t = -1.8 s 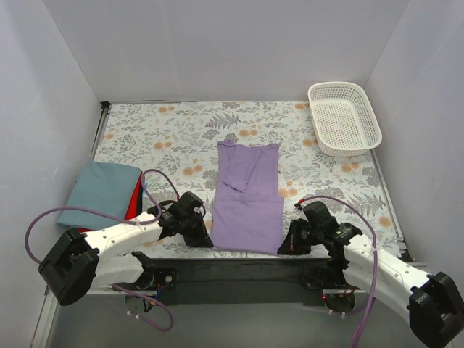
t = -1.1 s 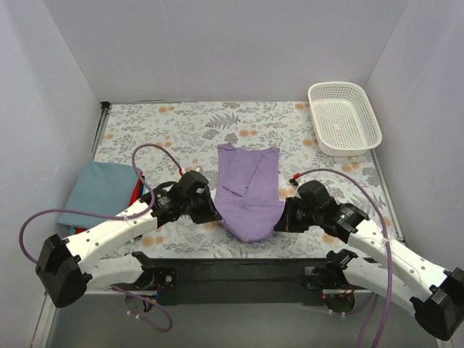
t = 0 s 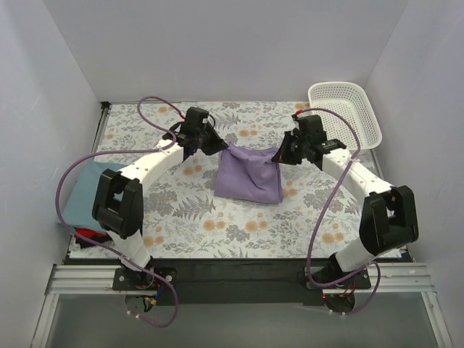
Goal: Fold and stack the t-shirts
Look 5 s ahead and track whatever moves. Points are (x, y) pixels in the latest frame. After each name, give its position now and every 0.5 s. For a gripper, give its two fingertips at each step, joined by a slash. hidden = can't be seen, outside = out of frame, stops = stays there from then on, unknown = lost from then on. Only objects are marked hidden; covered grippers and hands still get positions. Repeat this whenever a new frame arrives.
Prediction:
purple t-shirt: (249, 174) (247, 166) stops
robot's left gripper: (226, 146)/(227, 145) (222, 138)/(226, 135) (221, 133)/(222, 132) (231, 141)/(232, 140) (217, 132)/(220, 128) (215, 139)/(218, 137) (222, 163)/(223, 162) (221, 164)/(221, 163) (218, 171)/(220, 168) (203, 161)/(213, 153) (209, 166)/(220, 160)
robot's right gripper: (273, 159)/(273, 159) (274, 147)/(280, 149) (265, 140)/(272, 142) (252, 148)/(257, 151) (262, 138)/(265, 142) (258, 138)/(261, 142) (238, 144)/(242, 148) (249, 136)/(252, 140) (254, 130)/(258, 134) (250, 151)/(256, 153) (256, 155)/(263, 157)

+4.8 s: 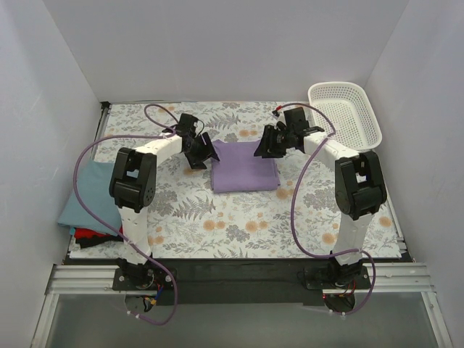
purple t-shirt: (245, 166) (247, 166) (248, 166) (230, 156) (208, 155) (182, 147) (154, 138) (138, 138) (129, 140) (115, 133) (102, 132)
robot's left gripper: (206, 167)/(219, 160) (213, 167)/(222, 162) (223, 166)/(224, 165) (202, 155)/(204, 154) (183, 165)/(184, 163) (154, 150)/(155, 148) (136, 132)/(137, 130) (120, 128)/(120, 126) (113, 128)/(114, 126) (100, 115)/(101, 112) (83, 116)/(83, 114)
robot's right gripper: (254, 154)/(261, 156) (256, 156)/(263, 157) (256, 156)/(263, 157) (253, 159)/(261, 160) (229, 171)/(237, 170) (221, 175)/(229, 174) (219, 172)/(227, 171) (218, 174)/(226, 173) stops

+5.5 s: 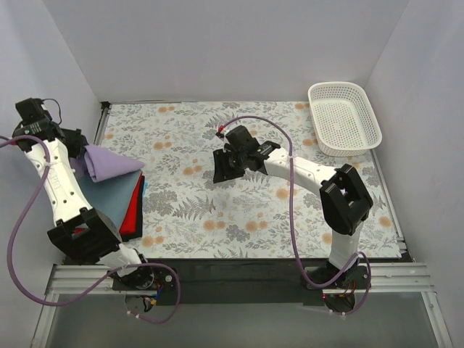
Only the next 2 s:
purple t-shirt: (106, 163) (112, 187) (109, 187) (106, 188) (104, 188)
robot's left gripper: (86, 147)/(87, 144) (80, 196)/(83, 166) (94, 185)/(99, 156) (201, 180)/(223, 167) (215, 192)/(239, 186)
robot's right gripper: (214, 181)/(222, 179) (217, 199)/(225, 196) (218, 195)/(227, 192) (238, 179)/(248, 176) (271, 182)/(287, 180)

